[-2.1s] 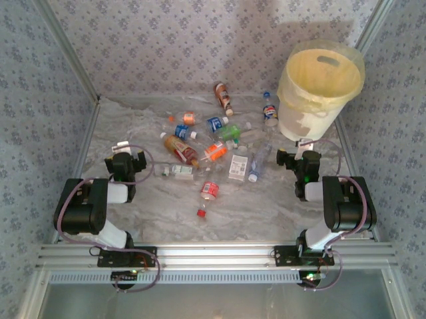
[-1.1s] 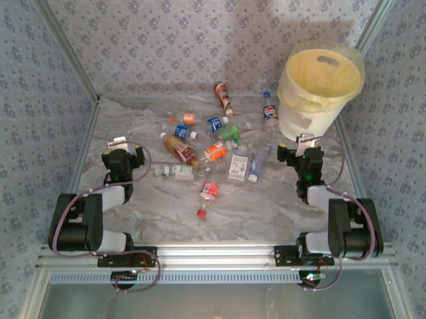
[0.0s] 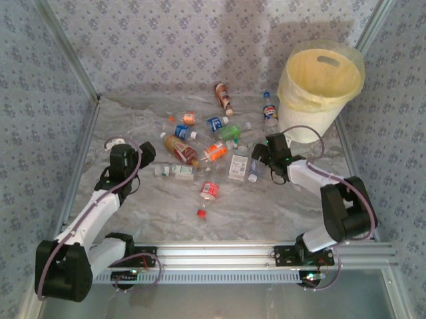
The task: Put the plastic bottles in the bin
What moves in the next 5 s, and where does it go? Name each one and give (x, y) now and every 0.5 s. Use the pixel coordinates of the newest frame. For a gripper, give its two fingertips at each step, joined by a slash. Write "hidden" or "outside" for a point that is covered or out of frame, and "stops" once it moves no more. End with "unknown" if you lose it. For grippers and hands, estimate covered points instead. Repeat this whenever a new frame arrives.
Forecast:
clear bottle with bluish-white cap: (260, 160) (258, 161) (265, 164) (268, 142) (286, 94) (309, 58) (305, 66) (300, 74) hidden hidden hidden
square clear bottle with white label: (238, 165) (240, 164) (246, 168) stops
robot's left gripper: (128, 158)/(147, 146) (130, 160)/(149, 147) (131, 159)/(149, 146) (133, 157)/(152, 145) (137, 157)/(155, 145) (136, 157)/(154, 145) (130, 160)/(148, 147) (130, 161)/(148, 148) (132, 160)/(150, 148) (134, 166)/(150, 152) (148, 176)/(161, 157)
robot's right gripper: (259, 152)/(278, 160) (256, 150)/(272, 158) (264, 157)/(274, 161) (267, 137)/(277, 139) (274, 84)/(285, 85) (312, 45)/(325, 48) (305, 60)/(318, 63) (293, 71)/(308, 76) (298, 67)/(319, 72) (289, 91)/(314, 93) (261, 130)/(283, 127)

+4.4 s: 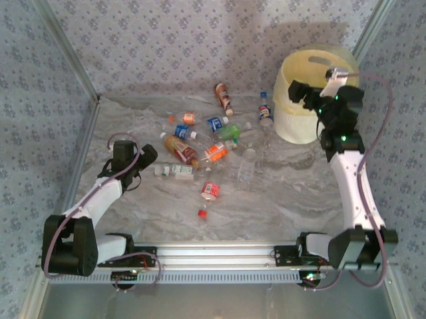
clear bottle with green neck band: (177, 171) (177, 171) (177, 171) (176, 169) (175, 167) (176, 162) (187, 150) (200, 145) (208, 144) (215, 143) (228, 134)
robot's left gripper: (134, 165)/(150, 151) (146, 172)/(159, 154) (154, 178)/(162, 159) (161, 178)/(164, 164) (161, 173)/(163, 164) (155, 152)/(160, 145) (179, 130)/(185, 126) (195, 125)/(201, 122) (199, 126)/(205, 123) (195, 125)/(210, 119) (172, 119)/(189, 112)
robot's right gripper: (295, 80)/(321, 84) (262, 128)/(285, 125) (258, 131)/(280, 126) (255, 134)/(278, 128) (253, 136)/(276, 128) (242, 142)/(264, 134) (211, 153)/(227, 148) (195, 153)/(208, 150) (197, 151)/(205, 150) (200, 153)/(208, 152) (223, 145)/(233, 145)

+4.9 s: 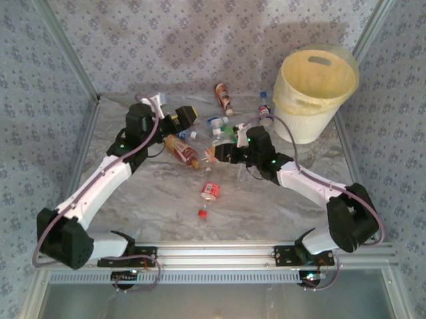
clear bottle with green neck band: (221, 142) (258, 104) (296, 72) (321, 63) (323, 70) hidden hidden hidden hidden hidden hidden
robot's left gripper: (179, 118)/(194, 111) (160, 132)/(179, 124) (155, 138)/(175, 130) (154, 140)/(174, 131) (156, 144)/(175, 136) (156, 145)/(176, 137) (160, 148)/(179, 139) (162, 148)/(181, 138) (163, 148)/(181, 139) stops
robot's right gripper: (215, 150)/(224, 149) (250, 117)/(261, 117) (288, 74)/(301, 77) (313, 70)/(325, 75) (307, 79)/(325, 86) (310, 70)/(335, 78) (289, 86)/(317, 91) (254, 144)/(280, 149) (239, 165)/(262, 169) (240, 167)/(255, 171) (245, 168)/(256, 171)

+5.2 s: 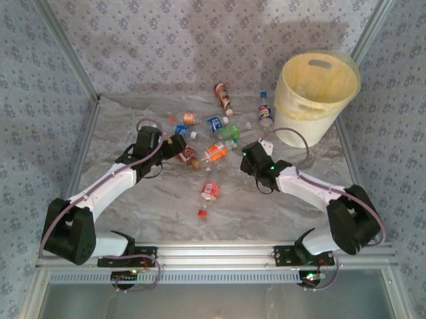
square clear bottle with white label: (250, 163) (259, 134) (288, 86) (318, 62) (331, 62) hidden hidden hidden hidden hidden hidden
robot's left gripper: (163, 152)/(181, 141) (164, 153)/(182, 142) (164, 153)/(182, 142) (164, 154)/(182, 143) (164, 154)/(181, 143) (165, 155)/(183, 145) (165, 155)/(183, 144) (165, 155)/(183, 145) (166, 155)/(184, 145) (173, 165)/(193, 158) (195, 182)/(217, 187)
robot's right gripper: (247, 162)/(259, 165) (253, 135)/(264, 139) (284, 78)/(295, 82) (312, 62)/(324, 67) (324, 72)/(337, 76) (327, 77)/(342, 78) (323, 77)/(346, 78) (316, 67)/(346, 71) (283, 91)/(311, 92) (264, 130)/(285, 135) (266, 140)/(286, 151)

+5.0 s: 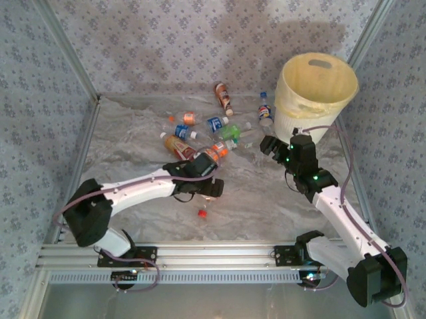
cola bottle with red label and cap: (210, 191) (216, 193) (210, 189) (210, 182) (221, 159) (227, 153) (232, 152) (238, 148) (262, 119) (300, 69) (310, 75)
bottle with orange label and gold cap: (214, 153) (214, 153) (215, 152) (216, 154) (217, 159) (219, 163) (220, 167) (221, 166) (220, 165) stops
robot's left gripper: (195, 182)/(217, 187) (207, 188)/(226, 197) (203, 186)/(218, 192) (206, 181)/(218, 187) (219, 157)/(228, 160) (231, 157)/(238, 160) (235, 155)/(241, 159) (230, 151)/(242, 157) (203, 133)/(218, 140) (187, 142)/(206, 144) (181, 145)/(201, 144)
robot's right gripper: (266, 140)/(286, 151) (268, 143)/(288, 154) (268, 144)/(289, 154) (260, 139)/(280, 147) (244, 135)/(259, 140) (230, 135)/(242, 138) (229, 136)/(237, 137) (232, 134)/(240, 136) (252, 102)/(261, 103) (307, 42)/(322, 45) (314, 53)/(330, 55)

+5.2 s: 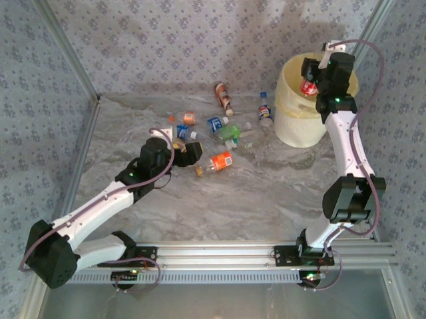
bottle with orange label and gold cap: (219, 162) (220, 164) (220, 164) (220, 164) (220, 163) (220, 162) (220, 161) (222, 159) (219, 143) (222, 139) (226, 136)
robot's left gripper: (178, 146)/(198, 145) (177, 151)/(197, 148) (180, 156)/(201, 154) (192, 161)/(211, 170) (199, 162)/(213, 177) (201, 159)/(212, 175) (207, 161)/(214, 171) (210, 163)/(217, 172) (210, 151)/(218, 157) (217, 141)/(223, 146) (225, 140)/(228, 146)
robot's right gripper: (309, 60)/(325, 62) (291, 78)/(310, 80) (292, 75)/(315, 77) (295, 84)/(320, 88) (284, 122)/(304, 126) (284, 122)/(304, 127) (283, 123)/(303, 128) (272, 133)/(291, 135) (265, 133)/(283, 133) (241, 135)/(255, 131) (229, 123)/(239, 118)

